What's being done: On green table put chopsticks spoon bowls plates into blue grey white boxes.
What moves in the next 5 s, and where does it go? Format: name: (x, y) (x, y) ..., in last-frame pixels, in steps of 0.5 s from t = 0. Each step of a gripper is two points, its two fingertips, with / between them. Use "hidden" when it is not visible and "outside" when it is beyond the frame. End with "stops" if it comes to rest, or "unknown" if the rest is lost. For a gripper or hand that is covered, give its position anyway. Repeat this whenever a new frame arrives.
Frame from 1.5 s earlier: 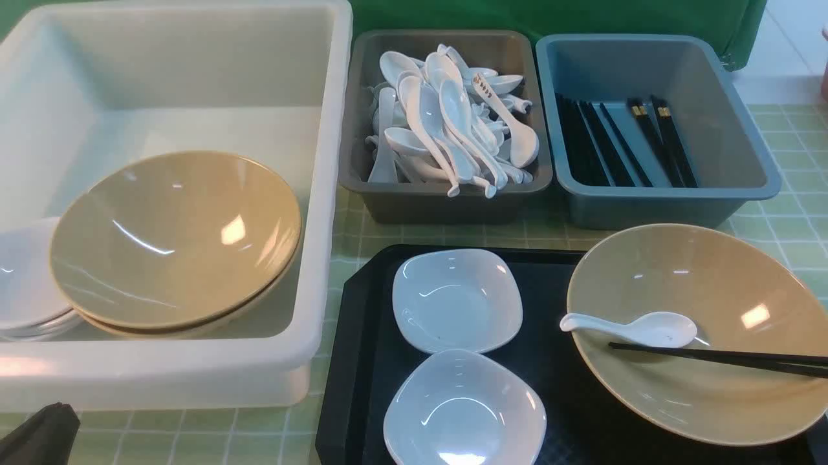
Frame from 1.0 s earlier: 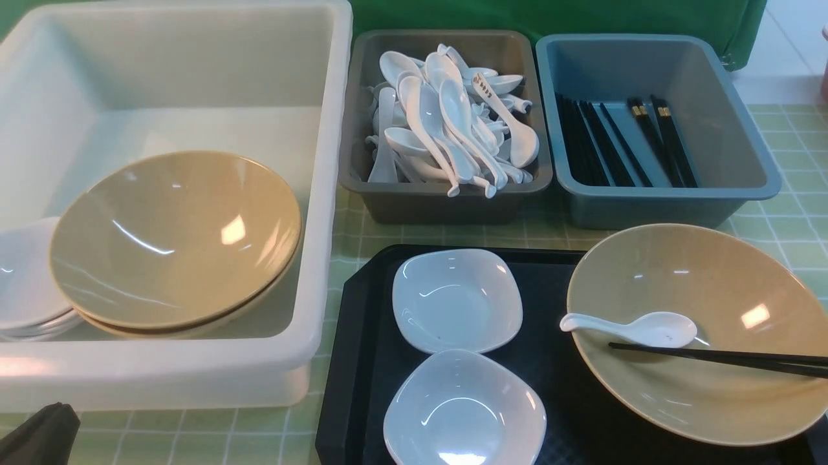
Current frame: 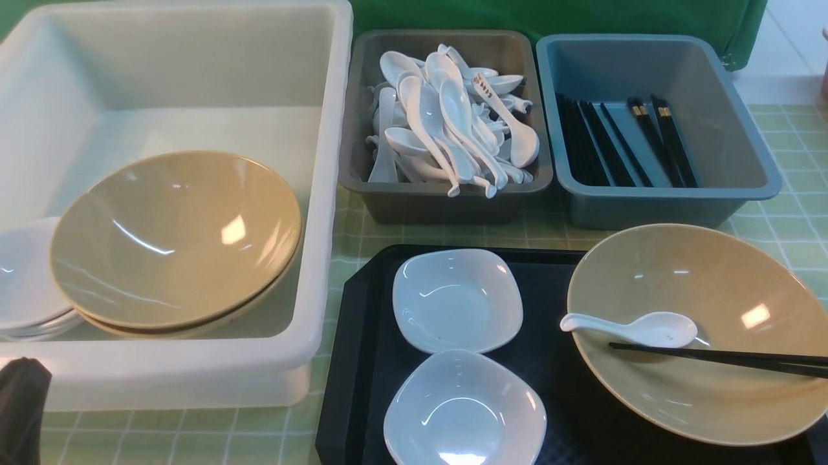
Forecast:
black chopsticks: (727, 359) (727, 359) (727, 359) (727, 359) (727, 359) (711, 299) (685, 199) (659, 98) (663, 132) (665, 146) (665, 146)
white soup spoon: (639, 329) (639, 329) (639, 329) (639, 329) (639, 329) (651, 331) (671, 333) (691, 336) stops
robot's left gripper: (41, 370)/(41, 370) outside outside (191, 270)/(191, 270) (330, 283)/(330, 283) (334, 266)/(334, 266) (335, 259)/(335, 259) (348, 216)/(348, 216) (363, 237)/(363, 237) (364, 246)/(364, 246) (363, 256)/(363, 256)
robot's right gripper: outside outside outside (789, 229)/(817, 218) (730, 343)/(751, 301) (721, 356)/(724, 346) (682, 305)/(685, 295) (642, 34)/(650, 36) (626, 89)/(640, 96) (651, 51)/(682, 54) (662, 276)/(697, 267)

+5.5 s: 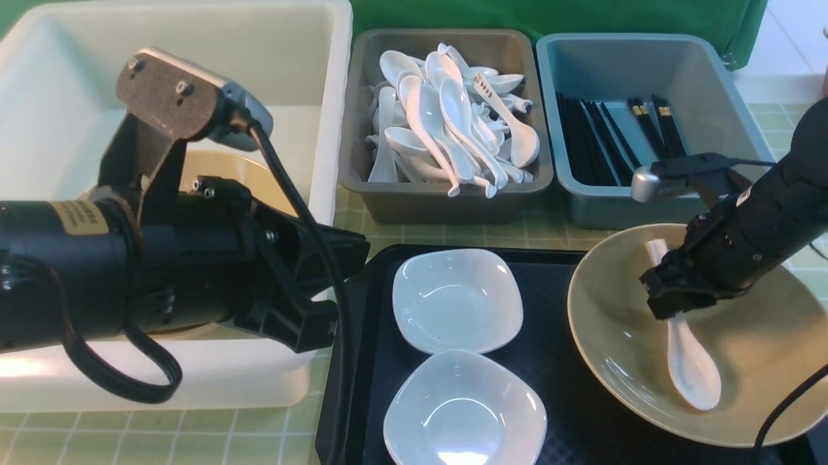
white soup spoon: (686, 337) (590, 70) (545, 98) (510, 122) (513, 123) (514, 124) (514, 124) hidden (514, 124) stops
large tan bowl: (704, 333) (704, 333) (704, 333) (704, 333) (704, 333) (704, 333) (704, 333) (660, 243) (385, 162) (170, 181) (151, 207)
robot's left gripper: (363, 255)/(363, 255) (363, 254)/(363, 254) (363, 273)/(363, 273) (363, 270)/(363, 270) (389, 251)/(390, 252) (532, 312)/(584, 344) (563, 299)/(609, 309) (572, 222)/(573, 222) (284, 4)/(286, 4) (41, 156)/(43, 155) (34, 188)/(40, 185)
robot's right gripper: (656, 292)/(670, 289) outside (483, 37)/(492, 34) (487, 13)/(519, 0) outside (788, 351)/(797, 342) (788, 386)/(790, 384) (786, 343)/(788, 341) (758, 227)/(760, 224) (519, 189)/(520, 186) (483, 230)/(487, 223)

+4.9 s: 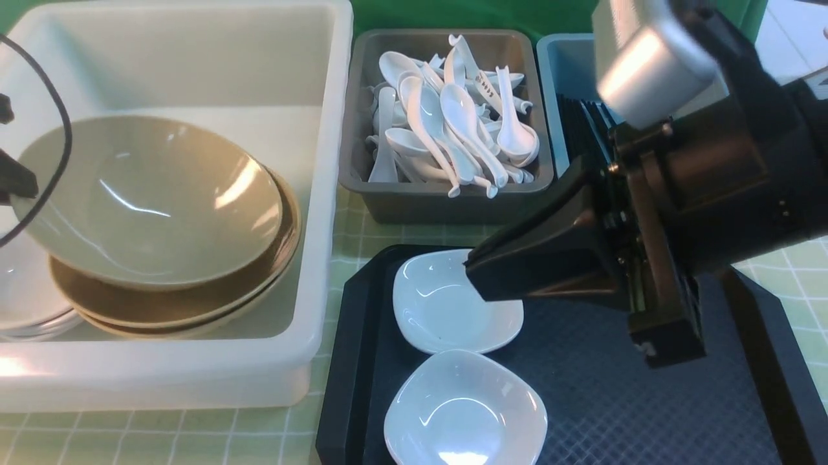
large tan bowl: (146, 201) (168, 230) stops
small white dish: (457, 301) (457, 301) (457, 301) (451, 301) (540, 262) (633, 387) (643, 381) (643, 384) (643, 384) (643, 384) (580, 196)
robot's left gripper: (36, 184)/(38, 183) (29, 204)/(93, 195) (195, 140)/(255, 174) (301, 345)/(326, 383) (305, 334)/(328, 366) (317, 284)/(342, 313) (339, 284)/(366, 304) (460, 261)/(492, 271) (553, 302)/(586, 318) (608, 357)/(624, 371) (579, 227)/(580, 228)
robot's right gripper: (476, 233)/(478, 227) (495, 295)/(518, 282) (522, 274)/(553, 277) (498, 285)/(516, 288) (589, 236)/(592, 236) (698, 361)/(702, 361) (701, 354)/(735, 357) (773, 308)/outside (804, 374)/outside (805, 380)/outside (737, 346)/(773, 277)

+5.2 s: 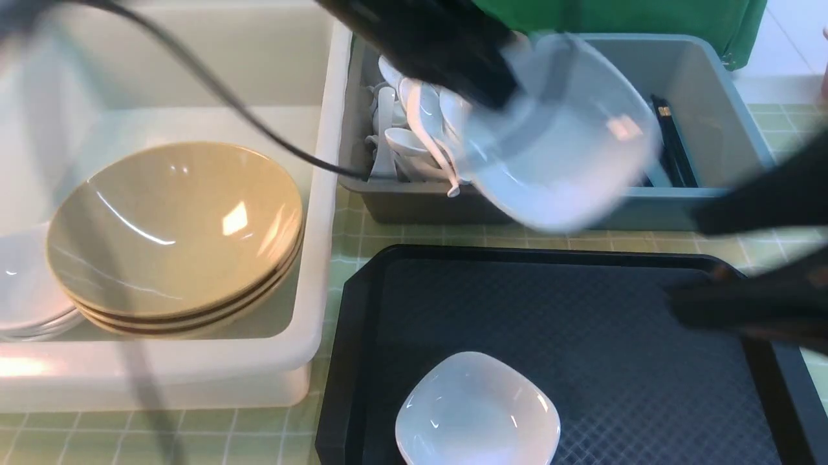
small white dish: (559, 133) (174, 155) (1, 218) (5, 260) (13, 273) (13, 273) (13, 273) hidden hidden hidden (13, 273)
small white dish: (477, 417) (477, 417) (477, 417) (477, 417) (477, 417) (477, 417) (477, 417) (480, 418) (429, 398) (256, 335) (83, 272)
robot's left gripper: (509, 102)/(510, 103) (57, 150)/(58, 149) outside outside outside (276, 178)/(320, 199) (450, 351)/(482, 393) (447, 380)/(468, 407) (473, 324)/(475, 325) (93, 121)/(94, 121) outside
robot's right gripper: (673, 256)/(699, 187) (372, 251)/(372, 247) (332, 249)/(333, 246) (332, 250)/(333, 245) (392, 220)/(394, 215) (608, 262)/(610, 255) (693, 301)/(697, 289) (701, 303)/(706, 288) (694, 317)/(699, 299) (488, 195)/(492, 181) (286, 323)/(286, 320)

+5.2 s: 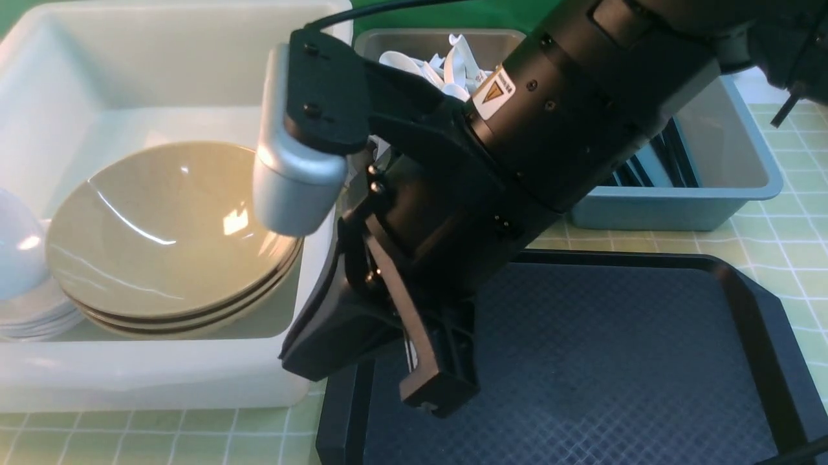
small white dish: (3, 243) (10, 258) (11, 263) stops
robot's left gripper: outside outside outside (20, 157)/(109, 153) (216, 374)/(265, 400) outside (225, 464)/(225, 464) (75, 301)/(75, 301) outside (52, 413)/(52, 413) (60, 414)/(60, 414)
robot's right gripper: (284, 318)/(284, 315) (283, 313)/(284, 310) (331, 207)/(333, 204) (455, 153)/(459, 150) outside outside outside outside outside outside outside

